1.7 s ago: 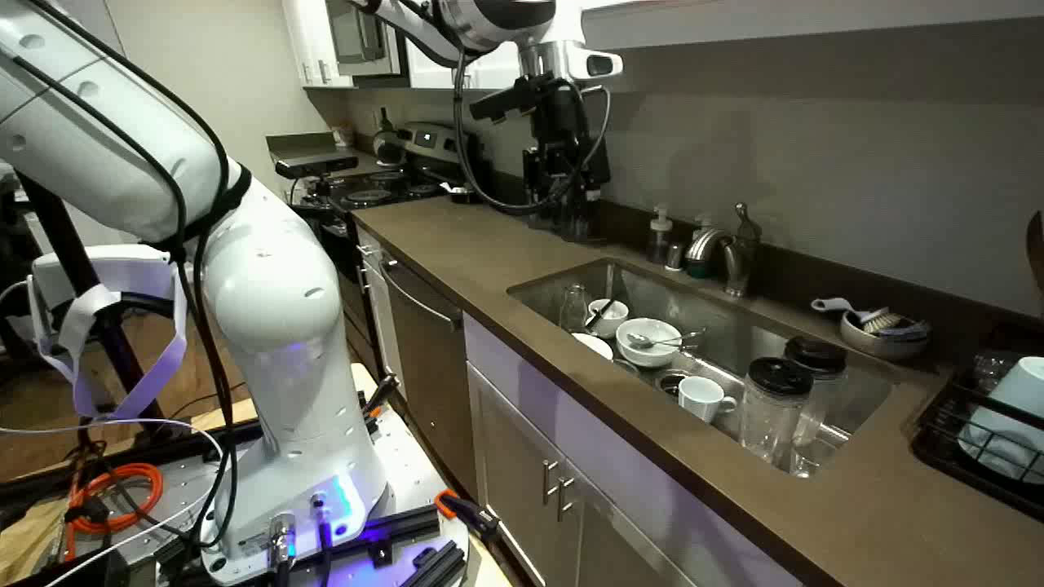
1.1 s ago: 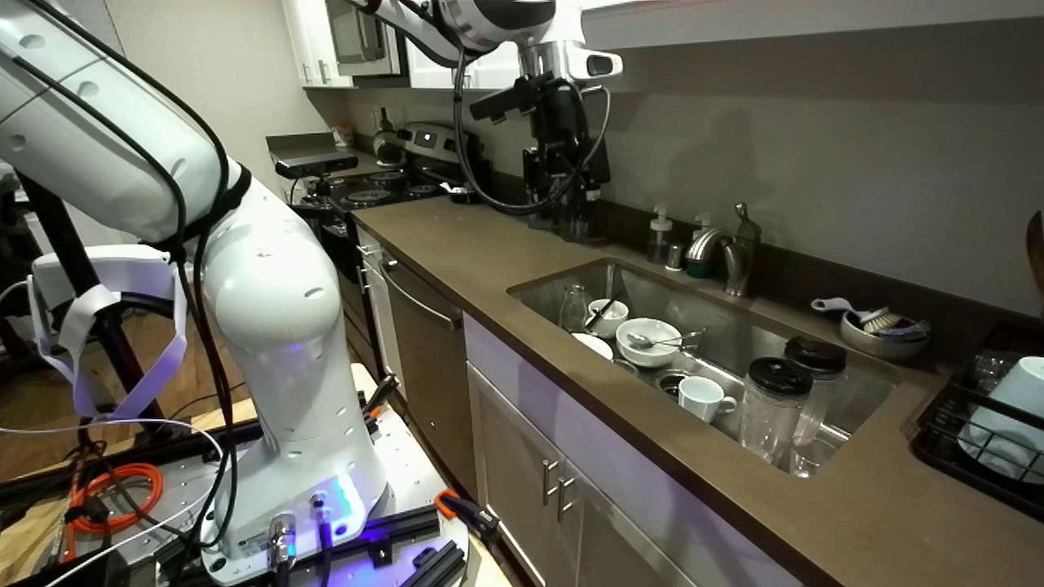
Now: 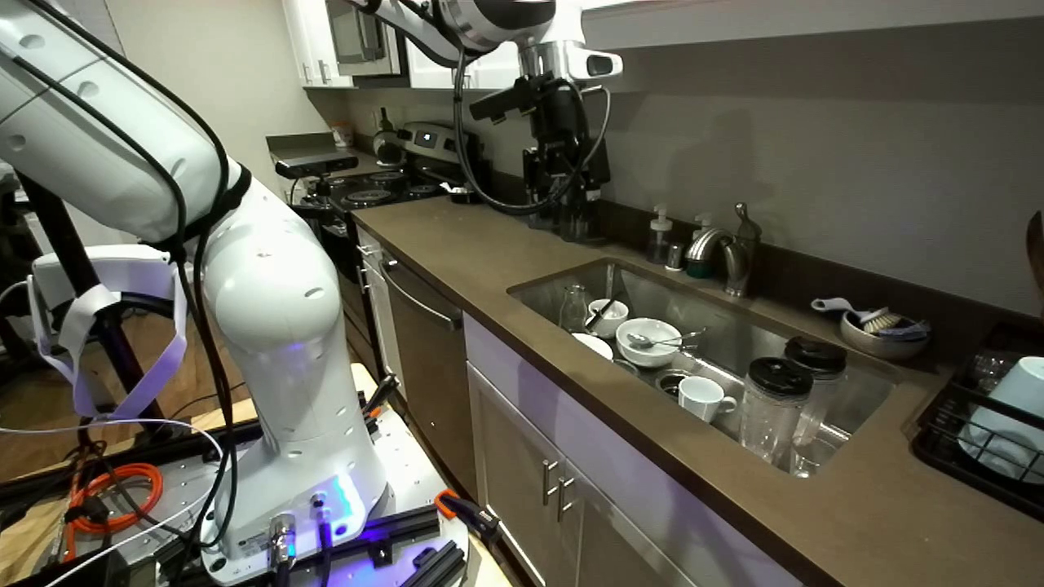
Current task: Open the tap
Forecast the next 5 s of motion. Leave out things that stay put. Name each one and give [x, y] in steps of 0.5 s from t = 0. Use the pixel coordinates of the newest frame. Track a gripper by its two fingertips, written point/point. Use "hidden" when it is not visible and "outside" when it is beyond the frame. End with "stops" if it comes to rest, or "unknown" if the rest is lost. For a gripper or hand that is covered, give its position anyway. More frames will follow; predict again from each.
gripper: [590, 219]/[550, 219] [587, 222]/[553, 221] [583, 225]/[558, 224] [583, 225]/[558, 224] [590, 219]/[553, 218] [584, 220]/[546, 219] [585, 219]/[548, 218] [604, 210]/[565, 209] [628, 192]/[589, 190] [638, 185]/[601, 179] [662, 182]/[624, 176]

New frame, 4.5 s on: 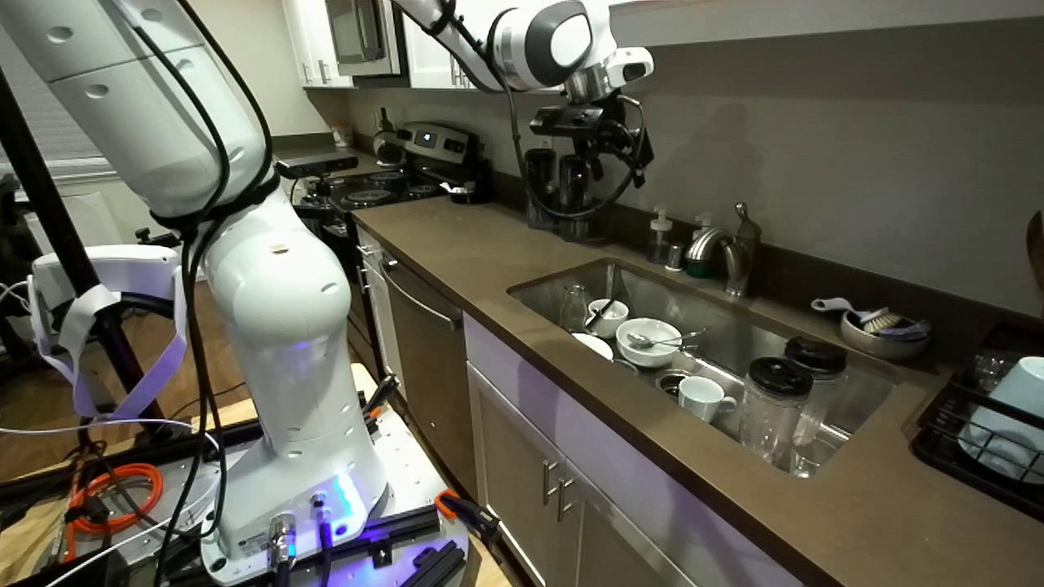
gripper: [639, 185]/[602, 179] [663, 181]/[626, 176] [689, 179]/[651, 174] [713, 178]/[674, 173] [715, 192]/[677, 187] [718, 187]/[680, 182] [725, 184]/[686, 180] [727, 200]/[698, 196] [732, 201]/[721, 200] [728, 211]/[726, 211] [729, 216]/[728, 216]

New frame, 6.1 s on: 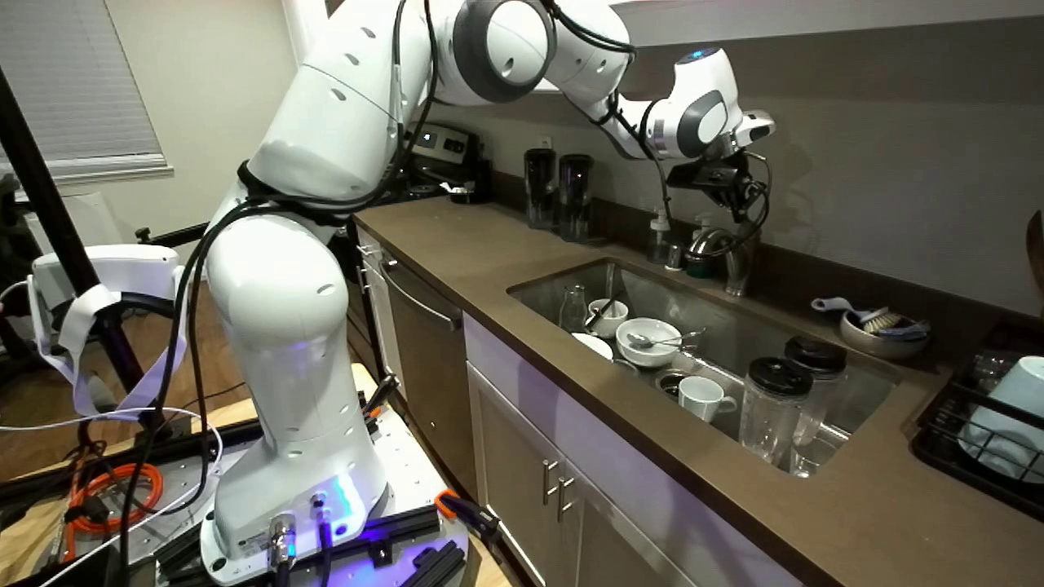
gripper: [742, 221]/[741, 221] [746, 221]/[745, 221] [747, 220]/[746, 220] [748, 220]/[747, 220] [745, 220]/[743, 220] [739, 218]/[738, 218] [742, 212]/[741, 212] [750, 197]/[748, 196] [742, 193]/[741, 192] stops

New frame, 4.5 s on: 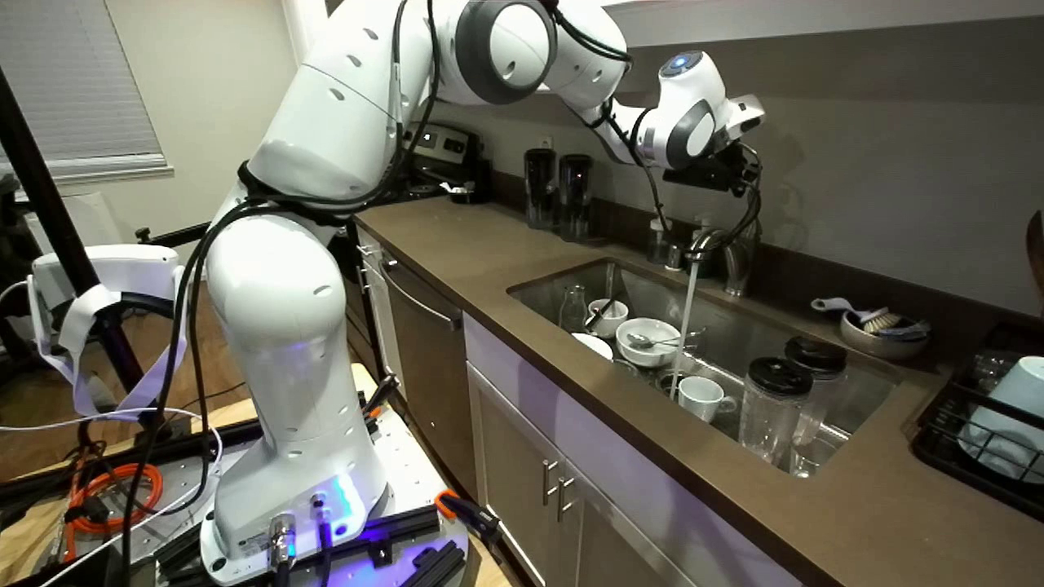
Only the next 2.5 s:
gripper: [741, 194]/[740, 194] [741, 191]/[740, 190] [729, 201]/[728, 201] [729, 199]/[714, 198] [726, 187]/[689, 185] [718, 188]/[671, 185]

